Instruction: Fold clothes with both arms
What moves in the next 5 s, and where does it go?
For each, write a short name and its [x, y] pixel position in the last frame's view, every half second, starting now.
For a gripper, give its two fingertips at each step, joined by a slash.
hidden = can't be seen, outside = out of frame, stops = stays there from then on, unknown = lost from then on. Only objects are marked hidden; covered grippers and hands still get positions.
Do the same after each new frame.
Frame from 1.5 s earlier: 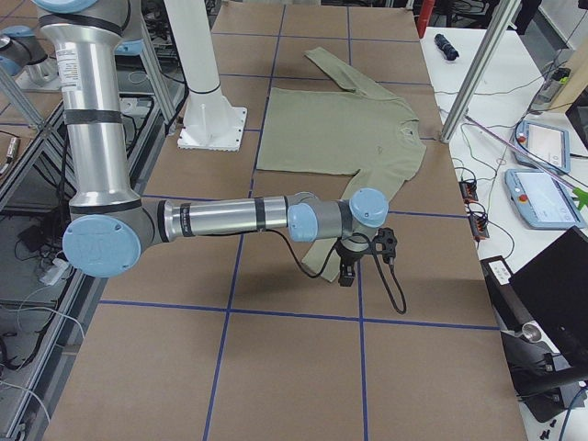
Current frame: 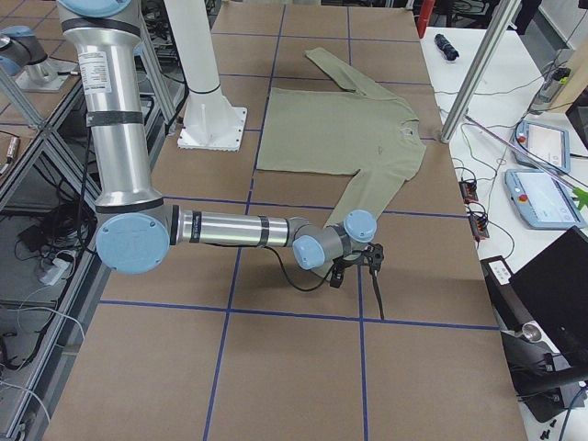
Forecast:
olive green long-sleeve shirt: [345, 136] [345, 136] [345, 136] [345, 136] [345, 136] [346, 136] [347, 134] [347, 131] [347, 128] stops
robot's right gripper: [338, 257]/[333, 282] [337, 261]/[332, 285] [335, 267]/[331, 284] [334, 269]/[331, 284] [332, 275]/[331, 278] [337, 260]/[337, 261] [354, 207]/[354, 208] [371, 151]/[370, 152] [384, 99]/[383, 100] [370, 85]/[370, 86] [360, 74]/[360, 75]

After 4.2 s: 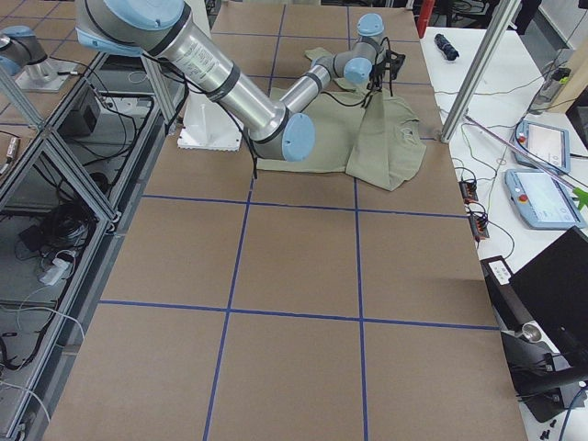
robot's left gripper: outside outside outside outside outside outside/[341, 0] [349, 16]/[344, 23] [341, 28]/[339, 34] [334, 38]/[333, 44] [327, 41]/[326, 47] [323, 45]/[322, 51]
robot's right gripper: [380, 91]/[379, 92] [367, 82]/[367, 83] [359, 73]/[359, 73] [362, 72]/[362, 73] [366, 61]/[363, 69] [372, 52]/[365, 71] [374, 79]/[366, 98] [371, 101]/[363, 122] stops

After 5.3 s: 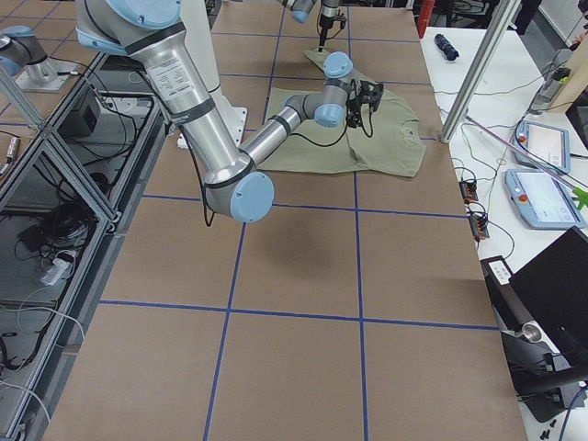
robot's left gripper: [321, 47]/[320, 53] [319, 49]/[318, 53] [320, 51]/[320, 51] [325, 48]/[325, 48] [343, 62]/[343, 62] [362, 93]/[362, 93] [361, 122]/[361, 122] [351, 139]/[351, 139] [348, 144]/[348, 144] [354, 147]/[354, 147] [355, 146]/[356, 147]
robot's right gripper: [367, 104]/[360, 125] [367, 103]/[360, 125] [367, 104]/[359, 125] [371, 109]/[363, 131] [375, 131]/[367, 153] [378, 147]/[370, 170] [379, 165]/[372, 188] stops

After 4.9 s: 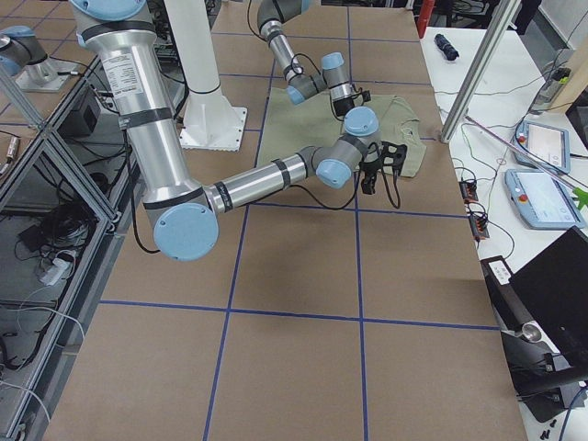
robot's left gripper: [356, 147]/[356, 148] [346, 138]/[348, 140] [330, 115]/[331, 116] [317, 98]/[318, 98] [313, 95]/[314, 96] [313, 95]/[315, 95] [314, 94]/[316, 94] [313, 91]/[316, 91] [295, 88]/[300, 89] [278, 87]/[283, 92] [275, 88]/[280, 94]
robot's right gripper: [380, 168]/[373, 191] [370, 163]/[362, 186] [321, 159]/[312, 180] [275, 151]/[264, 169] [265, 152]/[253, 168] [265, 156]/[254, 170] [263, 164]/[259, 169] [261, 166]/[261, 167] stops

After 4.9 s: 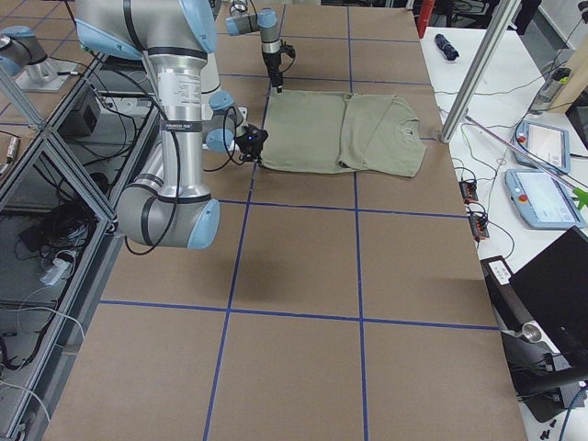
robot's left gripper: [276, 88]/[280, 94] [273, 88]/[278, 94] [273, 89]/[276, 94] [274, 91]/[275, 91] [265, 86]/[265, 86] [252, 80]/[252, 80] [258, 74]/[258, 74] [293, 76]/[293, 76] [327, 78]/[327, 78] [354, 77]/[354, 78] [367, 84]/[367, 84]
robot's right gripper: [261, 162]/[261, 163] [261, 162]/[261, 163] [261, 162]/[261, 163] [261, 161]/[261, 162] [255, 157]/[255, 157] [242, 154]/[242, 155] [253, 148]/[253, 149] [296, 149]/[296, 150] [343, 150]/[343, 150] [370, 155]/[369, 156] [380, 162]/[380, 163]

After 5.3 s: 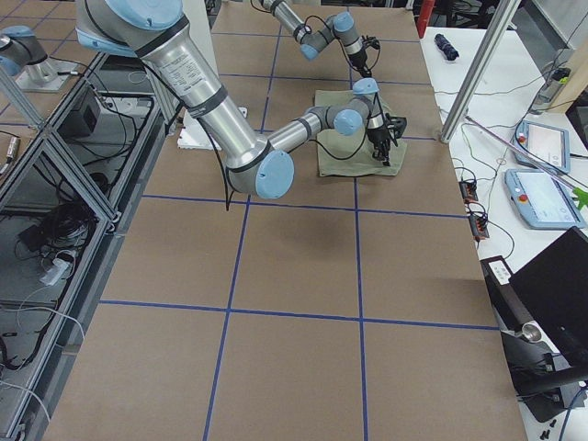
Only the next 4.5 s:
robot's left gripper: [370, 86]/[370, 86] [373, 87]/[373, 87] [373, 87]/[373, 88] [373, 87]/[373, 87] [373, 82]/[377, 86] [377, 77]/[381, 81] stops
robot's right gripper: [387, 165]/[387, 165] [390, 167]/[390, 167] [391, 165]/[391, 166] [392, 164]/[391, 165] [394, 155]/[391, 162] [373, 154]/[368, 164] [344, 162]/[335, 174] [336, 164]/[326, 177] [335, 167]/[325, 178] [332, 168]/[323, 178]

